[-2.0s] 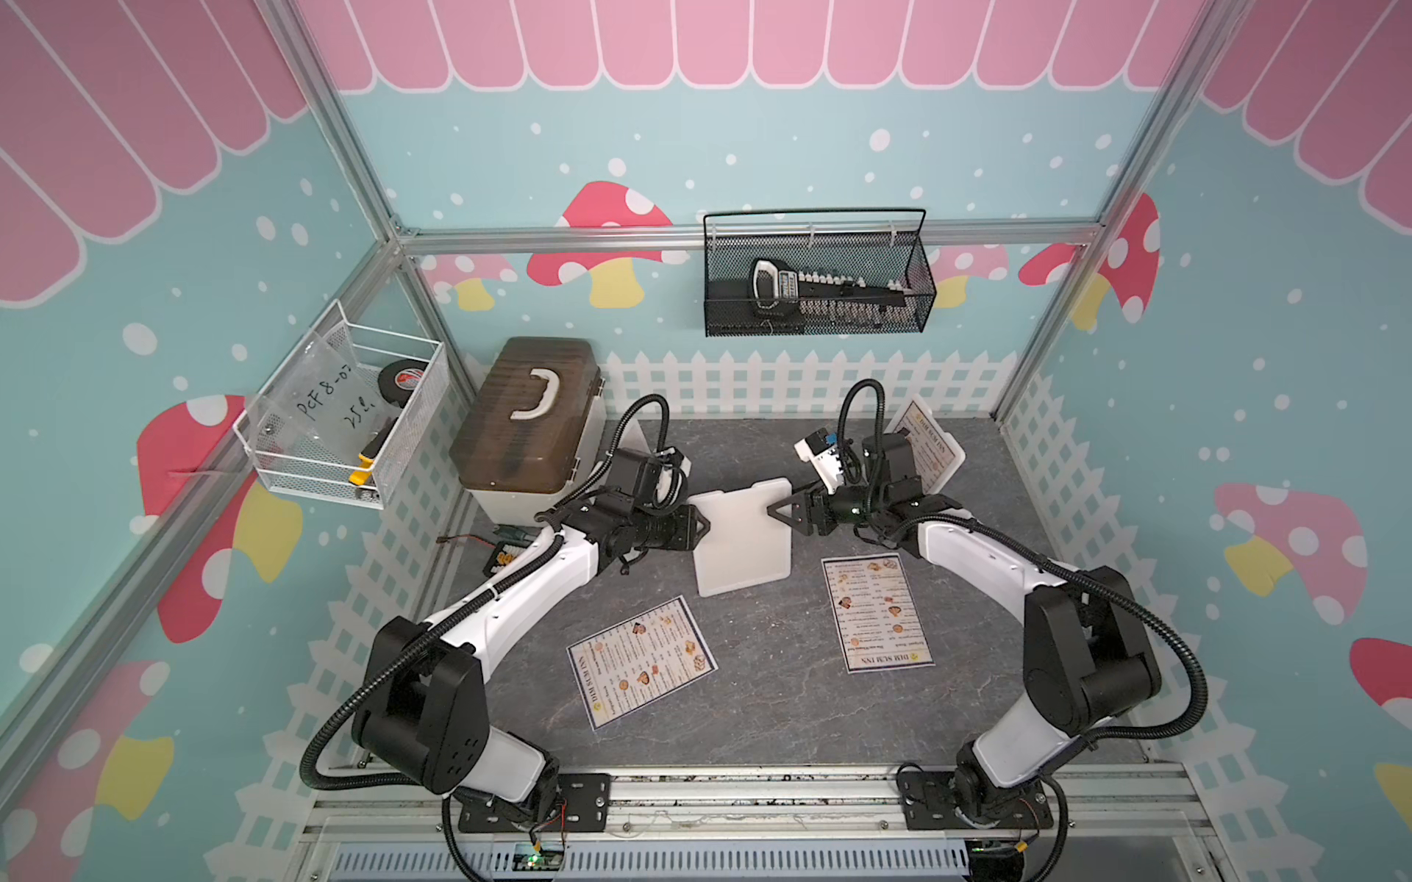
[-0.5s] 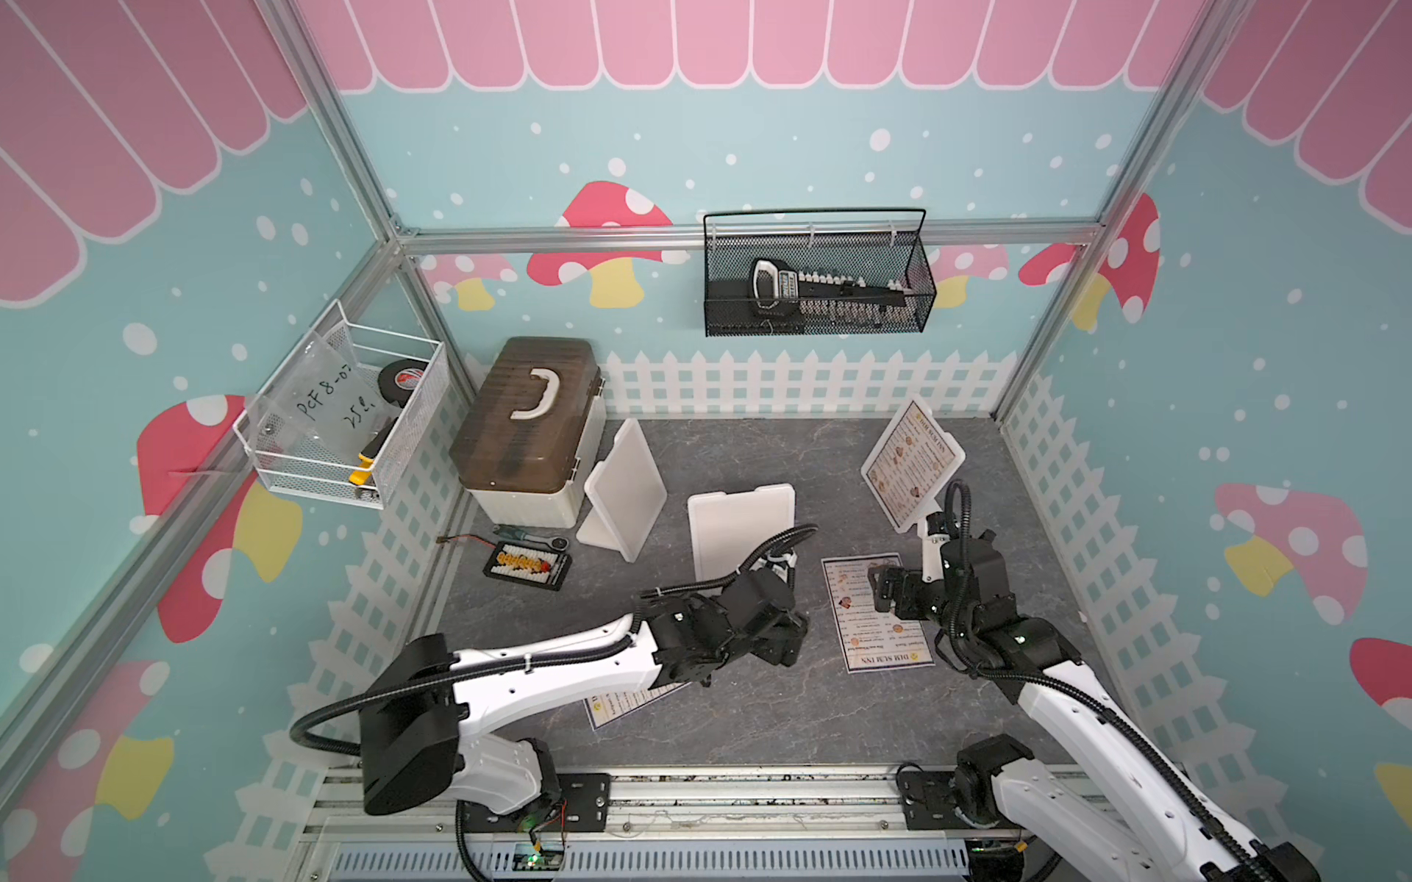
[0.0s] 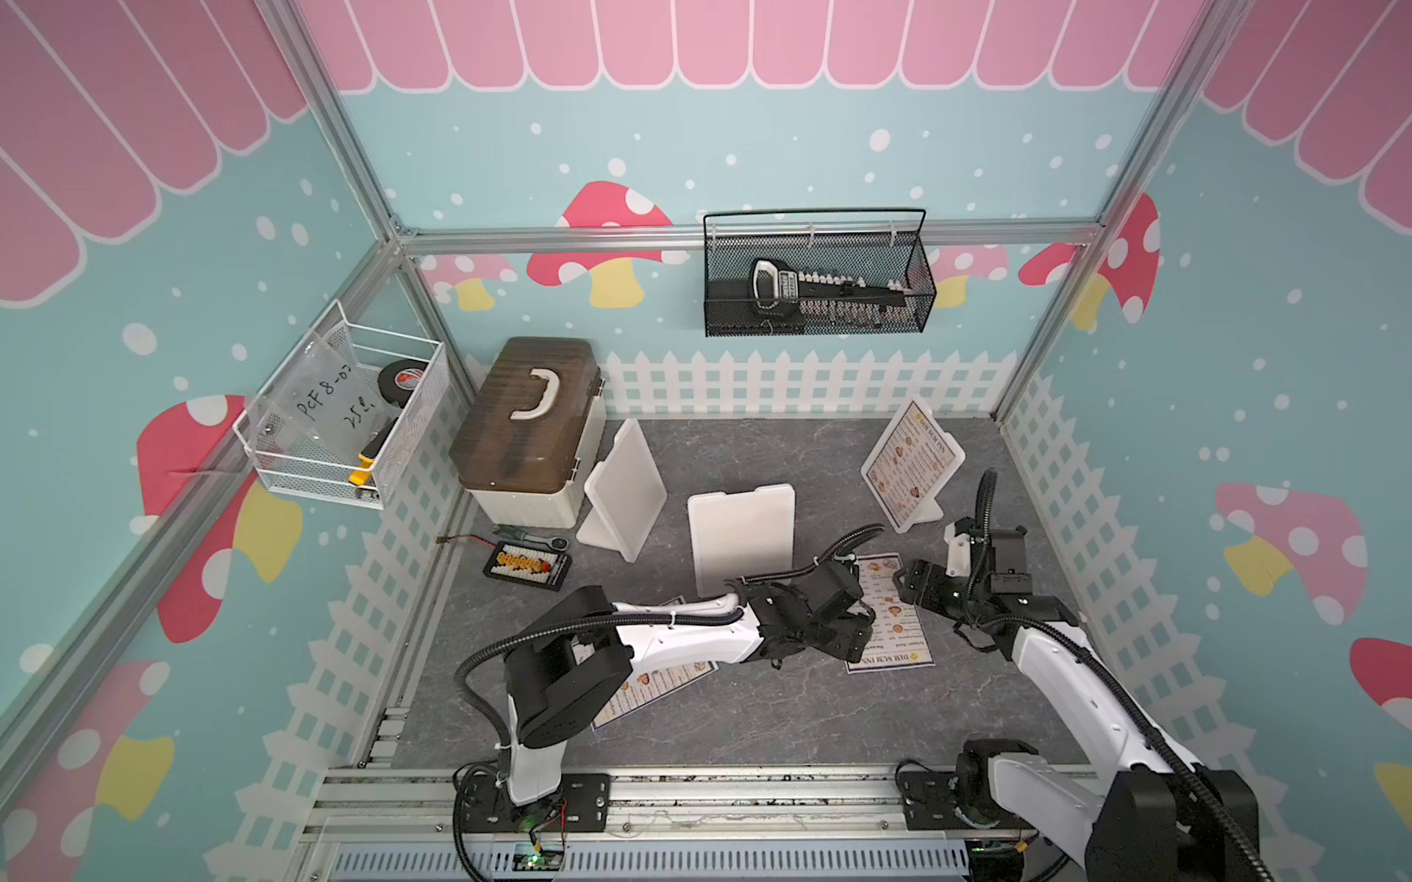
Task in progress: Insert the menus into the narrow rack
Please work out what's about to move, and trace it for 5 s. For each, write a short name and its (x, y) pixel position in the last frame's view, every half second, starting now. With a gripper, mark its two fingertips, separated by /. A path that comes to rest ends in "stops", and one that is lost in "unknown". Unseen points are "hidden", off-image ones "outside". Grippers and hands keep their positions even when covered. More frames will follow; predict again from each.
robot's right gripper: (895, 577)/(936, 592) (900, 579)/(938, 599) (902, 586)/(939, 609) (899, 591)/(935, 613) (894, 591)/(928, 612) (887, 595)/(919, 616) (886, 599)/(911, 618) (884, 601)/(905, 617) (881, 608)/(897, 621) (879, 607)/(897, 623) (890, 602)/(914, 622)

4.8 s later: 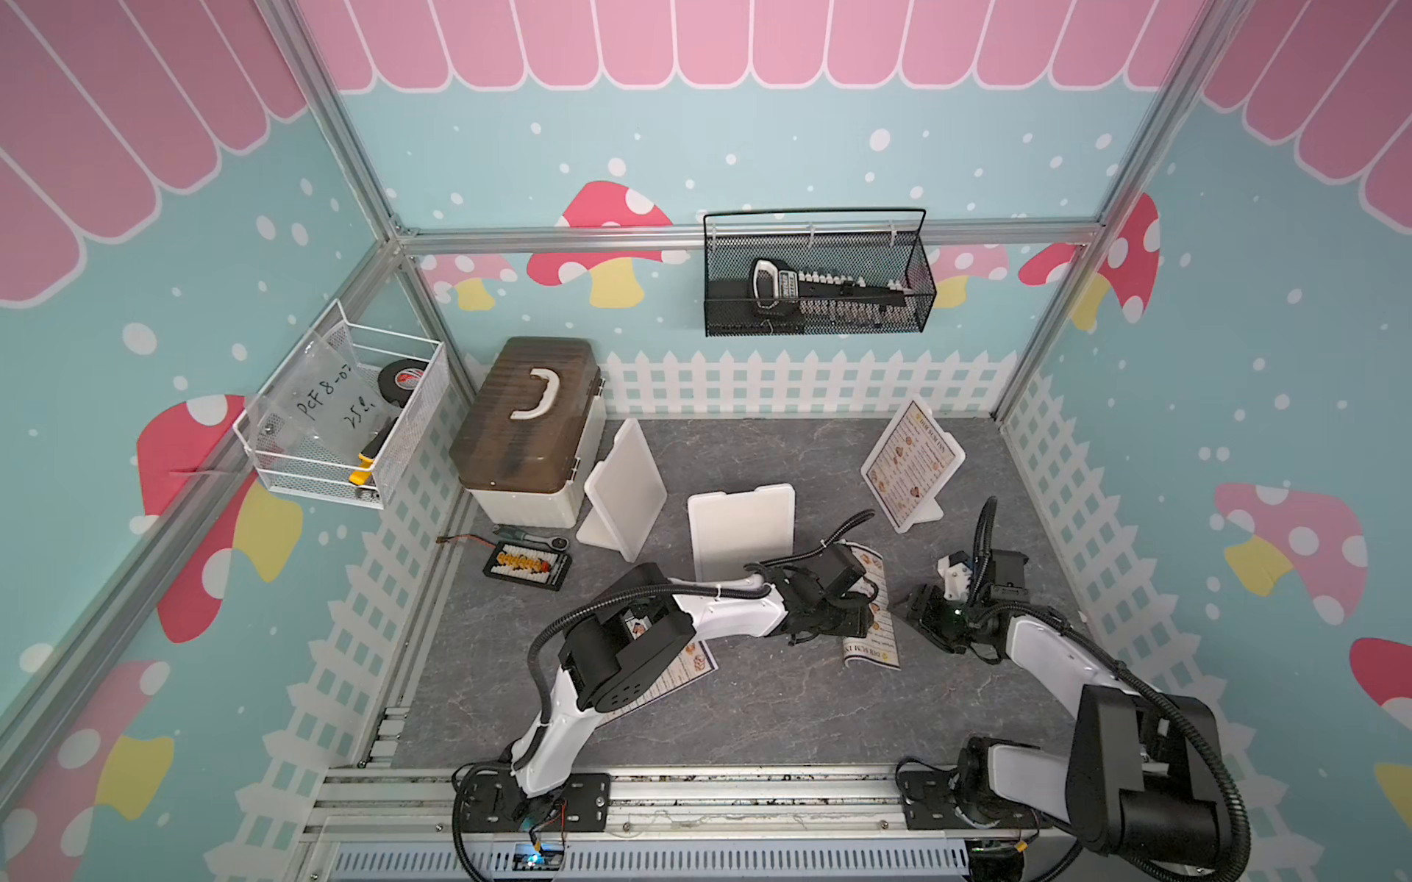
robot's right gripper: (889, 606)/(911, 624) (881, 597)/(906, 622) (871, 589)/(889, 616) (866, 583)/(880, 611) (865, 583)/(879, 612) (868, 591)/(880, 613) (870, 586)/(880, 605) (870, 573)/(878, 589) (873, 583)/(887, 603) (874, 594)/(892, 617) (875, 598)/(894, 620)

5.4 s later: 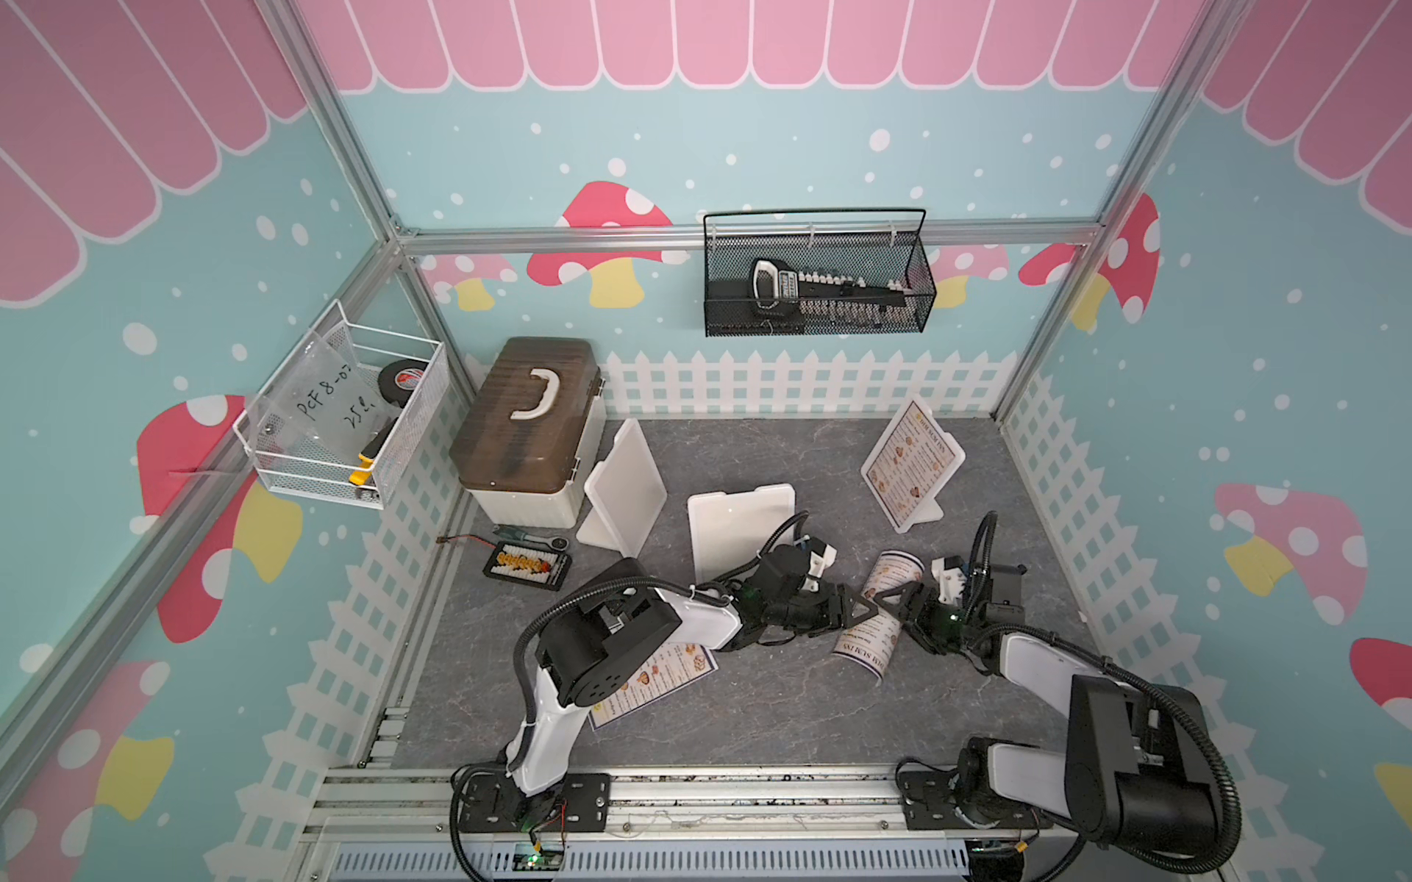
Dim Sum Inn paper menu: (880, 611) (869, 609) (869, 608) (868, 606) (863, 605) (860, 603) (856, 601) (852, 596) (856, 587) stops
robot's right gripper: (876, 597)/(894, 619) (875, 594)/(893, 616) (875, 596)/(892, 615) (870, 588)/(883, 608) (873, 589)/(888, 610) (867, 583)/(881, 605) (867, 574)/(875, 594) (867, 577)/(872, 591) (865, 570)/(869, 582) (868, 559)/(871, 568) (871, 560)/(872, 564)

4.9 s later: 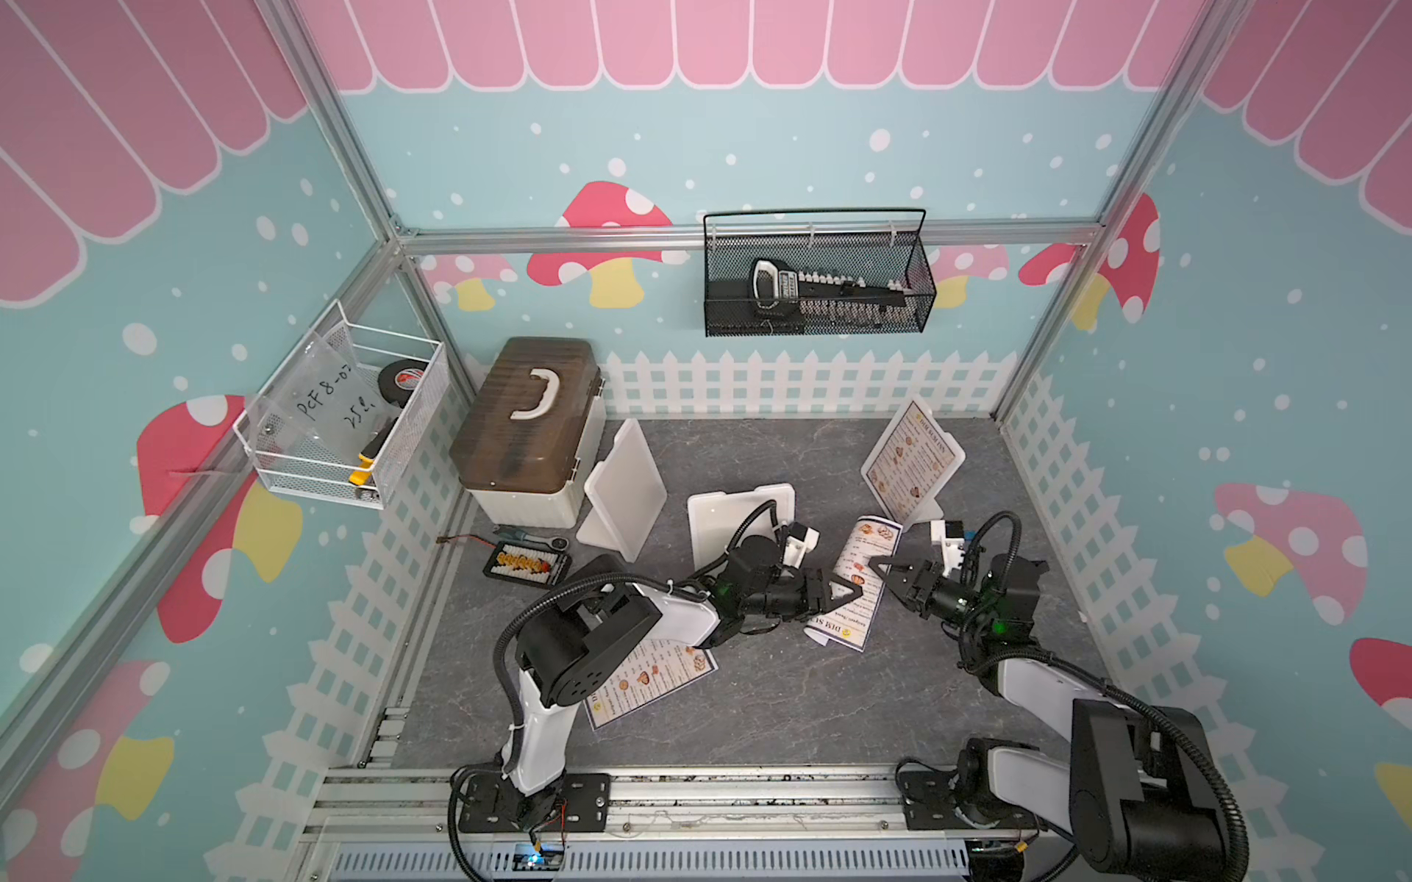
Dim Sum Inn paper menu: (854, 582) (858, 576) (898, 545) (841, 527) (809, 557) (791, 576) (781, 573) (763, 529) (741, 455) (729, 438) (721, 446)
robot's left gripper: (845, 599)/(861, 593) (840, 592)/(861, 586) (791, 549)/(831, 555) (701, 451)/(744, 475) (744, 481)/(770, 526) (781, 527)/(788, 546) (778, 534)/(779, 536) (749, 489)/(750, 491) (705, 407)/(707, 409) (700, 393)/(701, 395) (693, 381)/(695, 383)
robot's right gripper: (870, 560)/(872, 565) (877, 558)/(877, 559) (903, 530)/(904, 530) (846, 512)/(847, 511) (807, 552)/(808, 551) (802, 563)/(802, 562) (803, 563)/(803, 561) (822, 519)/(832, 493) (836, 471)/(860, 435) (809, 466)/(821, 421) (797, 471)/(792, 441)

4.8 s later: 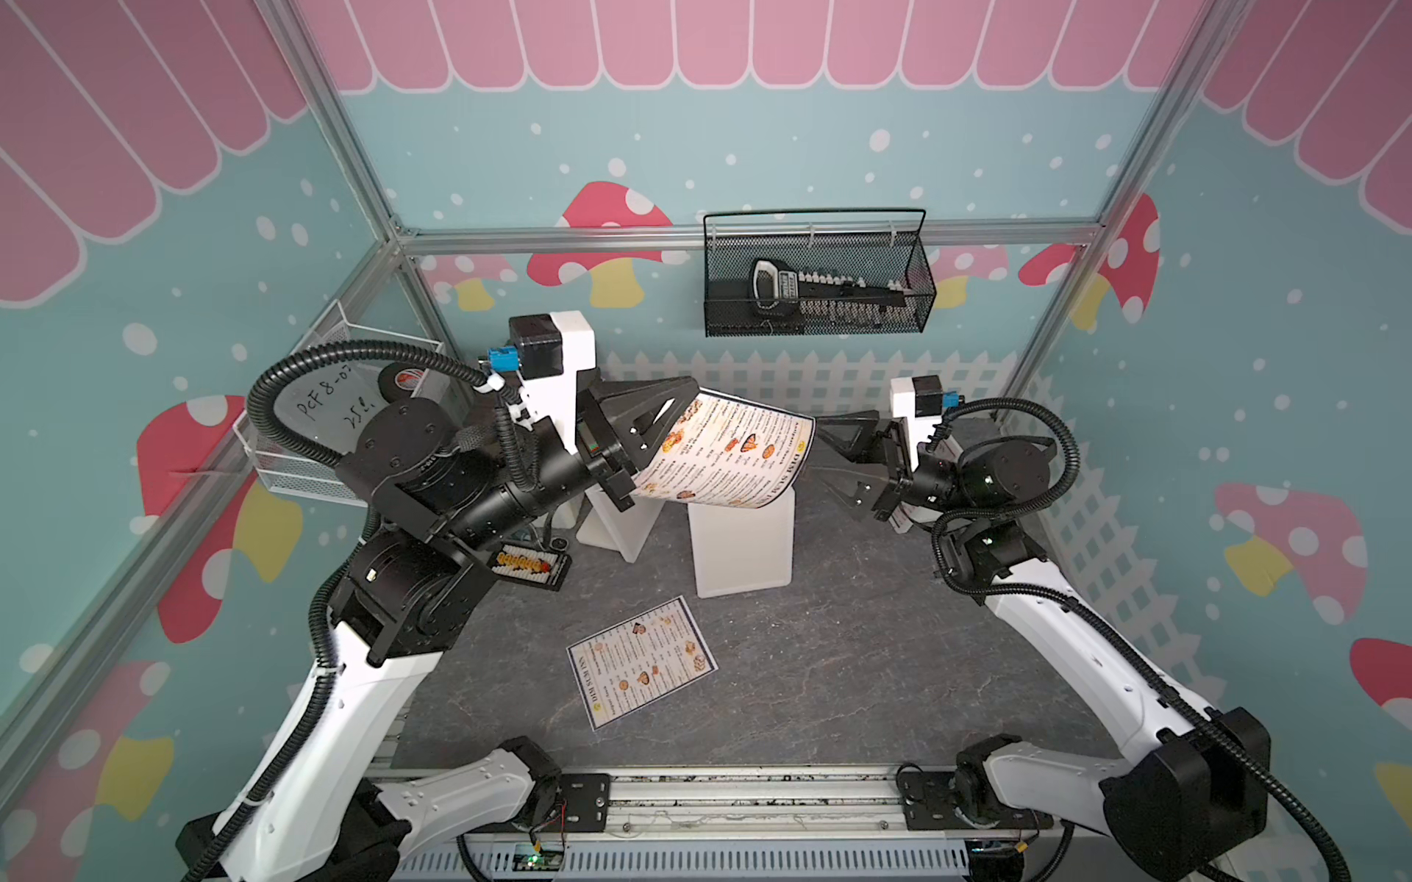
Dim Sum Inn paper menu: (721, 450) (721, 441) (718, 446) (714, 453) (722, 478) (739, 514) (755, 550) (761, 570) (753, 556) (741, 495) (743, 444)
robot's left gripper: (695, 384)/(697, 386) (685, 377)/(687, 379) (673, 377)/(674, 379) (659, 376)/(672, 387) (659, 410)/(702, 447) (757, 484)/(779, 534) (767, 540)/(777, 572) (766, 561)/(770, 573) (766, 561)/(767, 563) (740, 491)/(742, 493) (738, 438)/(739, 440)
robot's right gripper: (807, 467)/(807, 425) (790, 461)/(787, 446) (792, 452)/(791, 445) (793, 453)/(792, 451) (810, 484)/(810, 481) (814, 547)/(814, 545) (819, 553)/(819, 551) (821, 556)/(821, 554) (819, 560)/(823, 532) (848, 489)/(873, 459) (819, 468)/(821, 422)

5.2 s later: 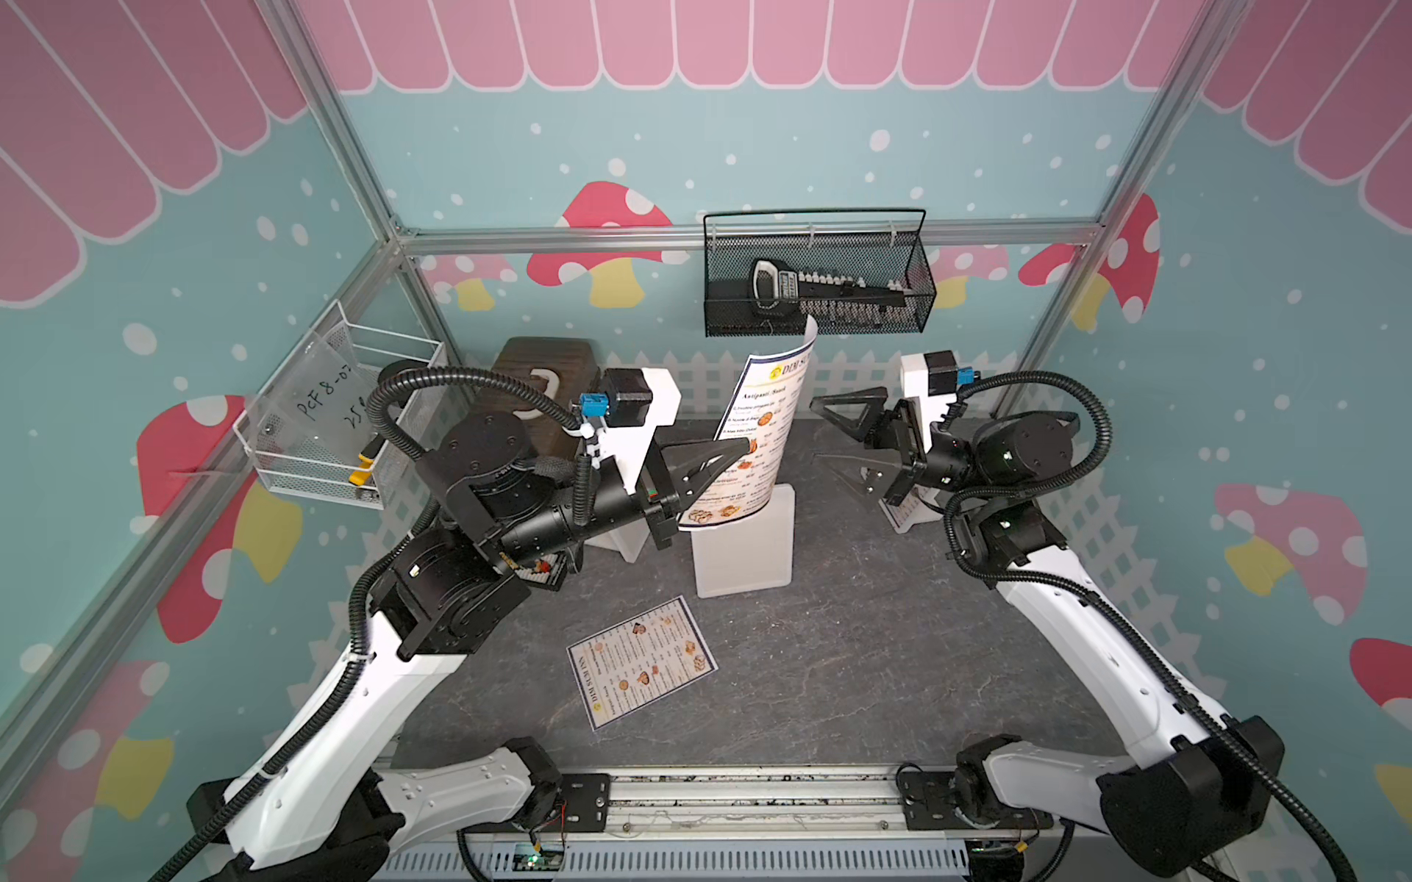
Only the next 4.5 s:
robot's left gripper: (746, 442)/(748, 445) (752, 449)/(753, 452) (709, 410)/(710, 412) (705, 405)/(706, 407) (708, 404)/(709, 405) (705, 408)/(710, 410) (713, 422)/(719, 426) (711, 426)/(713, 427) (726, 433)/(728, 434) (724, 423)/(725, 423)
robot's right gripper: (813, 455)/(811, 406) (802, 465)/(786, 406) (807, 444)/(796, 404) (800, 415)/(797, 396) (790, 409)/(789, 399) (783, 411)/(783, 410) (783, 420)/(784, 419) (775, 410)/(776, 409) (782, 398)/(784, 397) (782, 397)/(783, 396)

